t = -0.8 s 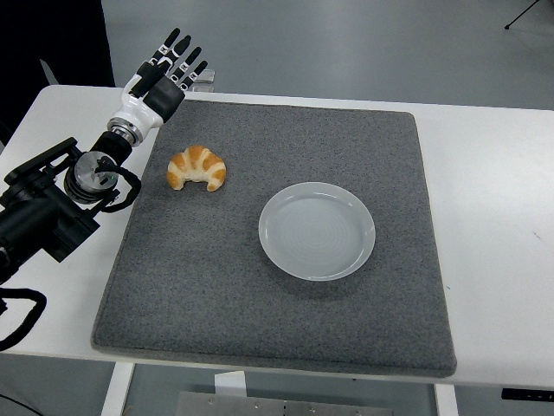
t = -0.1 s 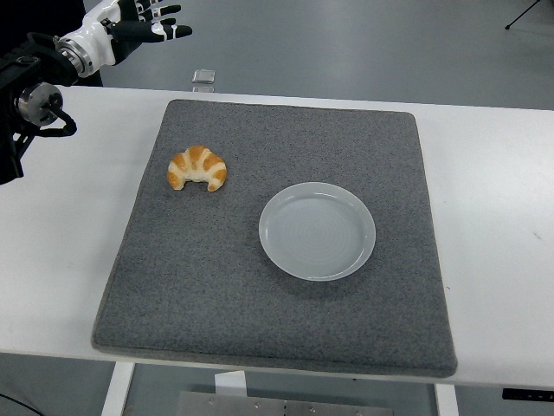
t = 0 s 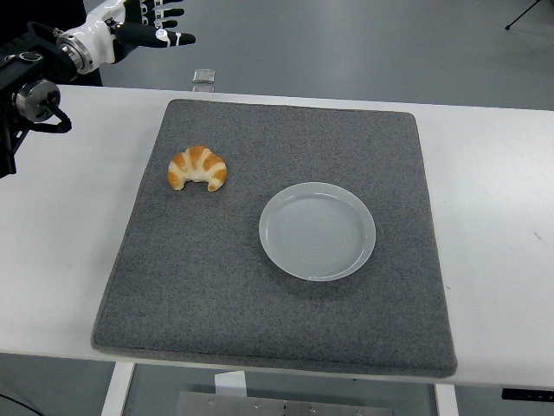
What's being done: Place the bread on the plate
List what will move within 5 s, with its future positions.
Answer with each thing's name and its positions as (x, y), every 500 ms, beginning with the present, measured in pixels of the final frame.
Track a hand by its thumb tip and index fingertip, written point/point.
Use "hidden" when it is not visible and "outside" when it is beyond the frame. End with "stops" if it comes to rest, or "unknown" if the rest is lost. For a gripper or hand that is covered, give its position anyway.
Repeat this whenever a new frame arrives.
croissant bread: (197, 167) (197, 167) (197, 167) (197, 167) (197, 167) (197, 169) (202, 129) (219, 78) (271, 62) (329, 133) (325, 189)
black and white robot hand: (194, 39)/(183, 0) (185, 107)/(211, 47) (185, 158)/(218, 106) (188, 184)/(225, 137) (194, 190)/(228, 151) (205, 186)/(228, 163) (212, 144)/(233, 125) (229, 91)/(251, 74) (281, 78)/(308, 60) (336, 149)/(367, 135) (332, 203)/(360, 194)

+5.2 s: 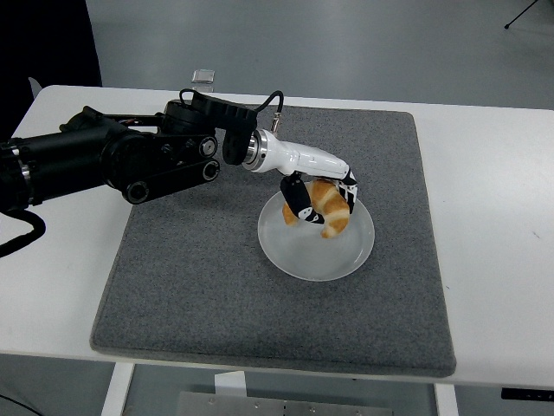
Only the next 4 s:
croissant bread: (317, 207) (310, 219) (312, 221) (314, 223) stops
black and white robot hand: (324, 221)/(351, 212) (317, 232)/(342, 224) (317, 235)/(344, 225) (316, 236)/(361, 204) (325, 187)/(373, 127) (307, 58)/(310, 0) (230, 0)/(217, 0) (173, 0)/(154, 0) (169, 29)/(146, 14)

